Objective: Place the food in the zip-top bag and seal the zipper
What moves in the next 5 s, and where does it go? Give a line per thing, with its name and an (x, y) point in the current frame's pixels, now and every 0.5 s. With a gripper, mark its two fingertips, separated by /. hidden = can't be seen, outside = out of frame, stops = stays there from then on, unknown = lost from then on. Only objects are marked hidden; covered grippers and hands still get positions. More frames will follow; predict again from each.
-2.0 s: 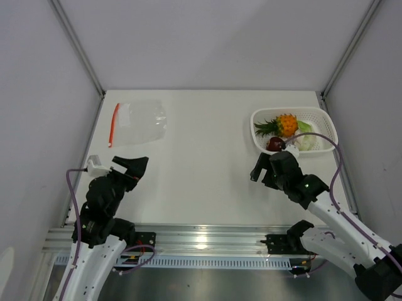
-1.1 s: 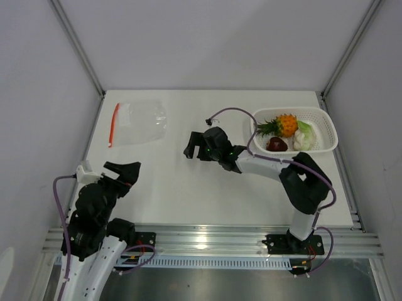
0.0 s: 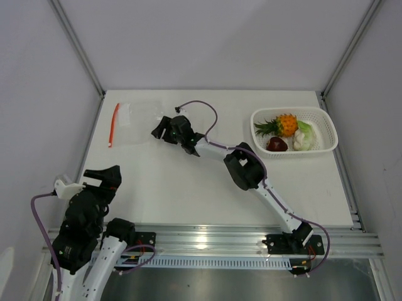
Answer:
clear zip-top bag with orange zipper: (138, 123) (136, 122) (160, 139) (187, 164) (189, 167) (189, 167) (189, 167) (189, 167) (193, 165) stops
robot's left gripper: (106, 183)/(116, 166) (105, 183)/(115, 166) (107, 176)/(121, 162) (122, 172)/(136, 162) (121, 174)/(134, 166) (113, 183)/(124, 171) (112, 185)/(122, 172) (112, 185)/(122, 172) (114, 182)/(125, 170) (119, 182)/(130, 171) (120, 181)/(131, 170)
robot's right gripper: (153, 134)/(164, 137) (159, 137)/(160, 138) (189, 154)/(189, 154) (220, 171)/(227, 171) (199, 170)/(213, 164) (172, 187)/(182, 181) (164, 187)/(173, 182) (165, 185)/(167, 184) (175, 184)/(175, 184) (173, 176)/(185, 170) (165, 168)/(181, 160)

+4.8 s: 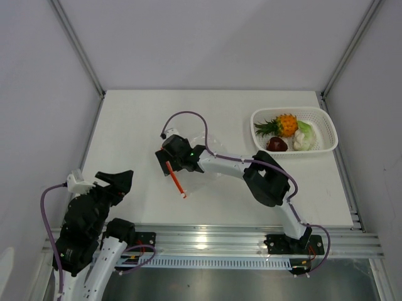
clear zip-top bag with orange zipper: (195, 164) (195, 163) (195, 163) (196, 164) (196, 164) (194, 164) (191, 162) (205, 142) (215, 135) (213, 135) (207, 136)
robot's left gripper: (120, 181)/(131, 170) (121, 182)/(132, 171) (121, 182)/(132, 171) (123, 182)/(134, 171) (130, 179)/(141, 170) (133, 179)/(144, 170) (135, 178)/(146, 170) (152, 174)/(162, 166) (172, 168)/(177, 164) (181, 167)/(182, 162) (189, 170)/(188, 161)
robot's right gripper: (166, 169)/(184, 160) (171, 167)/(180, 163) (176, 163)/(176, 163) (199, 162)/(213, 159) (227, 166)/(243, 168) (223, 164)/(234, 167) (226, 164)/(226, 164) (222, 126)/(222, 126) (225, 118)/(225, 118) (221, 113)/(221, 113) (216, 108)/(216, 108)

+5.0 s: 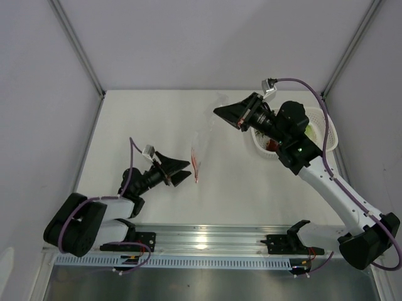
clear zip-top bag with orange zipper: (206, 136) (205, 143) (203, 151) (199, 161) (188, 162) (179, 163) (178, 162) (178, 162) (177, 162) (178, 161) (174, 164)
robot's left gripper: (190, 171)/(189, 161) (194, 173)/(193, 160) (195, 168)/(193, 155) (190, 157)/(190, 157) (177, 152)/(177, 152) (178, 161)/(178, 161) (175, 164)/(175, 164) (175, 165)/(175, 165) (175, 165)/(175, 165) (176, 165)/(176, 165) (172, 168)/(178, 166)
robot's right gripper: (215, 109)/(215, 109) (210, 118)/(210, 118) (212, 125)/(212, 125) (221, 144)/(221, 144) (223, 150)/(236, 150) (212, 172)/(220, 167) (192, 189)/(196, 184) (189, 188)/(192, 186) (188, 187)/(191, 184) (188, 187)/(191, 184) (189, 182)/(189, 182)

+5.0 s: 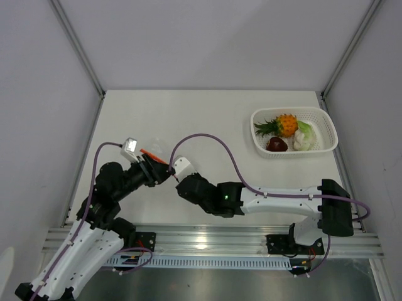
clear zip-top bag with orange zipper: (173, 164) (178, 160) (179, 161) (174, 163) (172, 162) (167, 163) (170, 162) (181, 159) (190, 159) (199, 160) (202, 161)
robot's left gripper: (171, 168)/(177, 167) (165, 170)/(171, 171) (168, 172)/(175, 173) (169, 174)/(177, 174) (168, 171)/(176, 171) (171, 171)/(171, 171) (167, 163)/(167, 163) (194, 161)/(194, 161) (204, 159)/(204, 159) (216, 157)/(216, 157) (219, 159)/(219, 159)
robot's right gripper: (188, 182)/(188, 182) (187, 178)/(187, 178) (180, 180)/(180, 180) (180, 182)/(180, 182) (177, 183)/(177, 183) (177, 183)/(177, 183) (191, 160)/(191, 160) (205, 163)/(205, 163) (220, 146)/(236, 148) (263, 125)/(281, 132) (267, 137)/(287, 144)

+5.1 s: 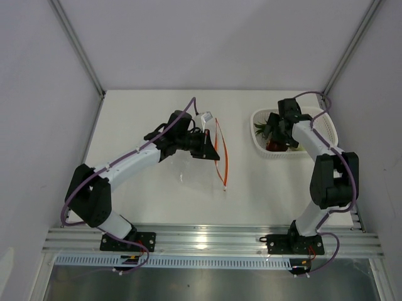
clear zip-top bag with orange zipper: (202, 161) (202, 161) (202, 161) (202, 161) (204, 157) (203, 157) (203, 151) (200, 166) (199, 173) (200, 174) (202, 170)
dark red apple: (276, 145) (276, 144) (274, 140) (267, 130) (243, 139) (228, 157) (224, 166) (225, 156) (224, 156) (223, 162) (222, 168)
robot's right gripper: (268, 139)/(287, 145) (268, 143)/(287, 148) (268, 138)/(285, 144) (260, 128)/(278, 133) (237, 141)/(252, 139) (221, 165)/(229, 158) (221, 169)/(231, 164) (221, 158)/(234, 156) (215, 158)/(227, 156) (217, 165)/(228, 161) (220, 170)/(232, 163)

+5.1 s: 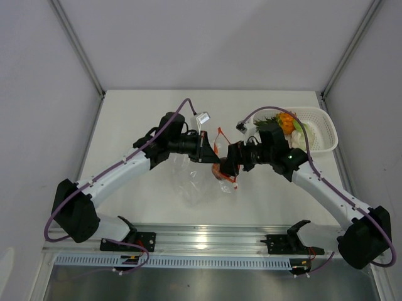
clear zip-top bag with orange zipper: (203, 169) (205, 168) (205, 169) (205, 170) (205, 171) (205, 171) (205, 171) (205, 170) (207, 166) stops
dark red apple: (222, 169) (195, 184) (193, 185) (193, 185) (193, 185) (193, 185) (193, 185) (194, 184) (199, 182) (199, 181) (200, 178)
white cauliflower with green leaves: (303, 136) (303, 136) hidden (303, 136) (303, 136) (303, 136) (305, 132) (292, 124) (250, 129) (237, 142) (232, 149)
robot's right gripper: (219, 170)/(233, 162) (224, 158)/(240, 152) (251, 133)/(272, 135) (285, 134)/(306, 142) (292, 134)/(311, 139) (295, 136)/(311, 140) (303, 134)/(309, 135) (296, 116)/(302, 118) (250, 130)/(255, 130) (240, 144)/(244, 145) (233, 151)/(237, 152)

